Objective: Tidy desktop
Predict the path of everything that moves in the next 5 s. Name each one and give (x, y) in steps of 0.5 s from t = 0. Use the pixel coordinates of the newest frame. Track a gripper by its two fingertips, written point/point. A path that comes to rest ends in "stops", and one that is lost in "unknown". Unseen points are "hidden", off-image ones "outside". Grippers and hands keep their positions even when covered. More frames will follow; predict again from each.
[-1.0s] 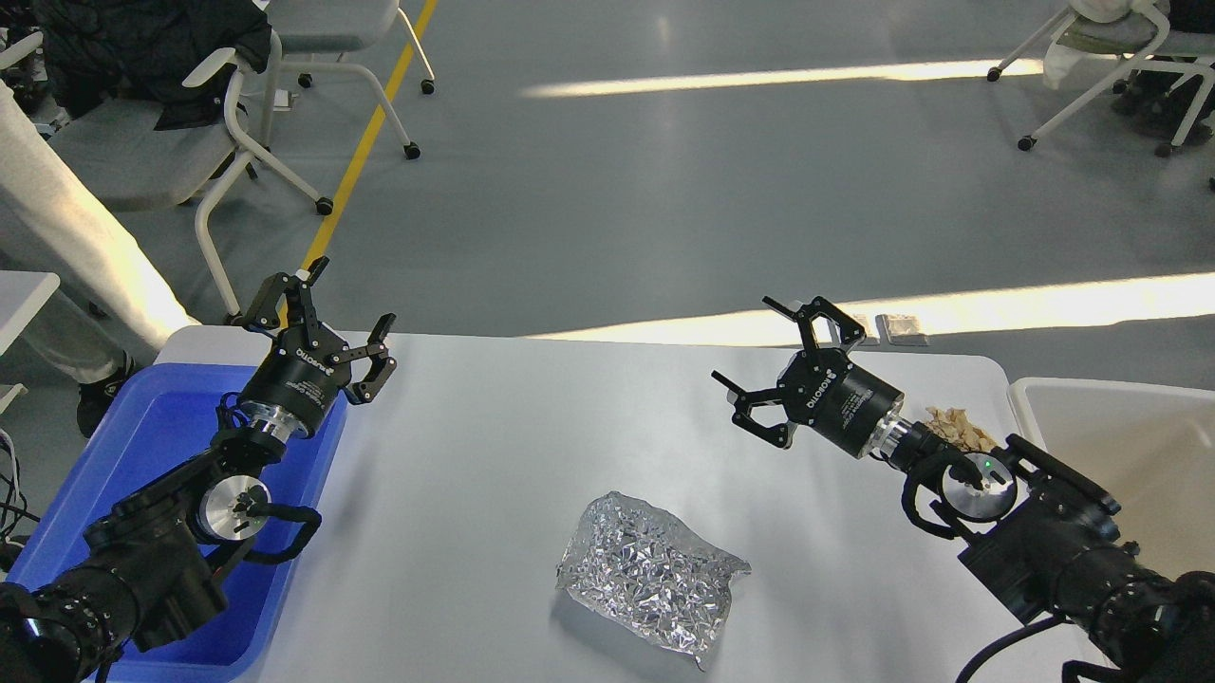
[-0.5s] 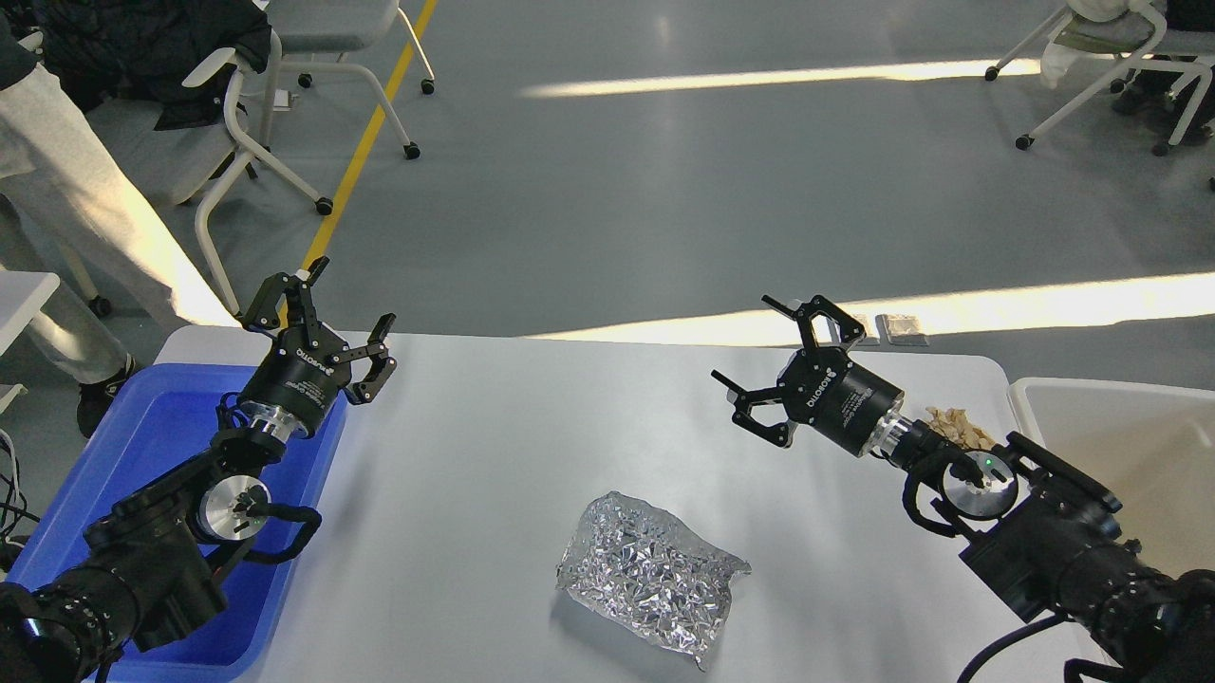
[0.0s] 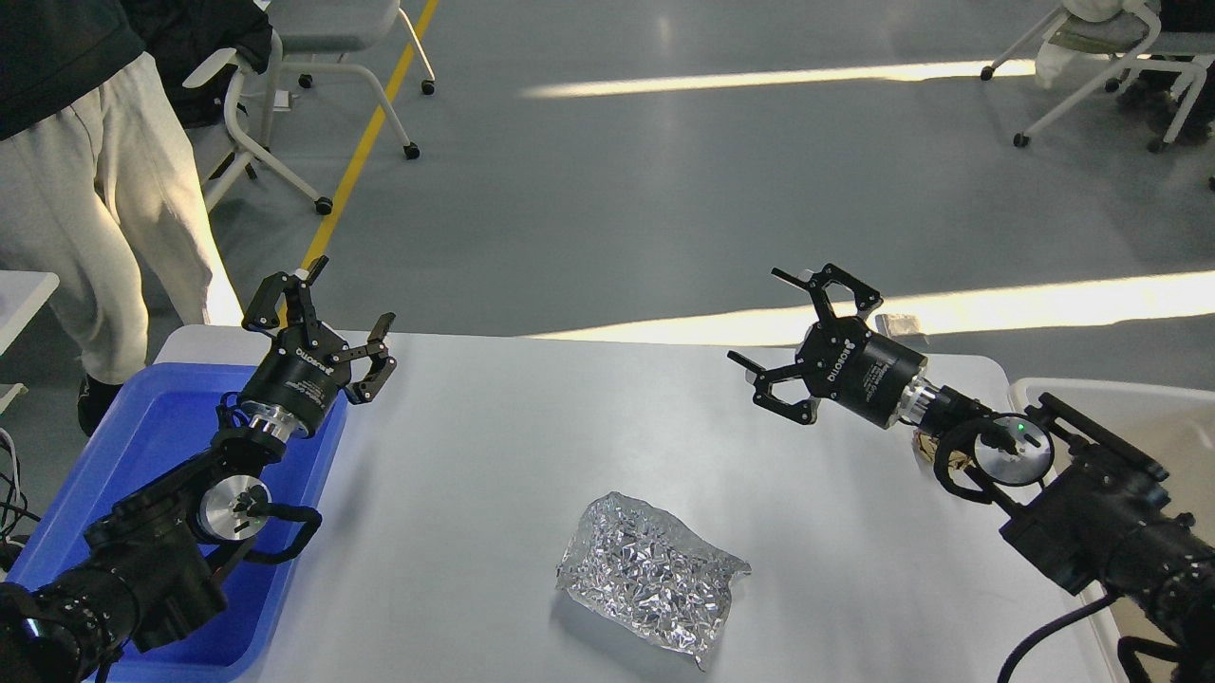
crumpled aluminum foil tray: (649, 577) (649, 577) (649, 577) (649, 577) (649, 577) (649, 577) (649, 577) (649, 577) (648, 575) (649, 564) (686, 484)
robot's right gripper: (775, 265)/(733, 337) (779, 221)/(763, 308) (795, 314)/(835, 388) (774, 412)/(832, 474) (719, 522)/(784, 580) (703, 574)/(768, 627) (682, 572)/(744, 625) (680, 574)/(729, 614) (688, 581)/(705, 594) (703, 590)/(703, 590) (739, 516)/(739, 516)

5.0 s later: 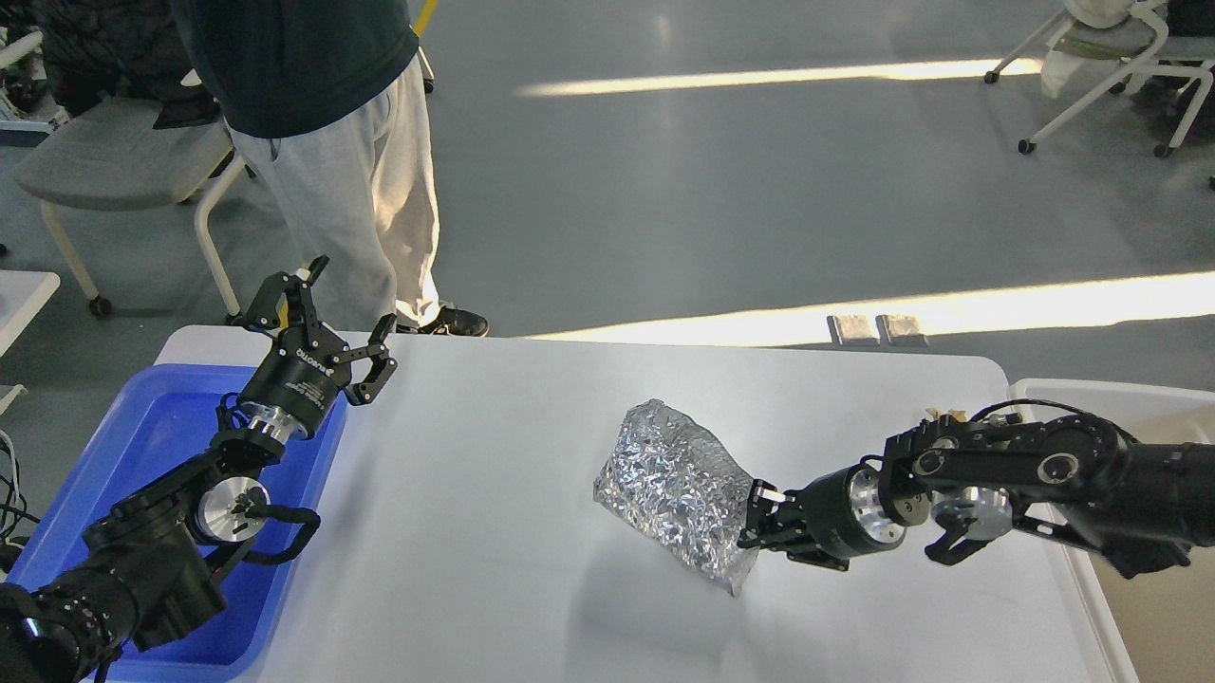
crumpled aluminum foil tray: (680, 493) (770, 355) (907, 290) (1109, 300) hidden hidden (1206, 502) (1162, 563) hidden hidden hidden
robot's right gripper: (735, 525)/(735, 525) (819, 399)/(819, 399) (976, 332)/(976, 332) outside outside outside outside outside outside outside (1157, 302)/(1100, 364)

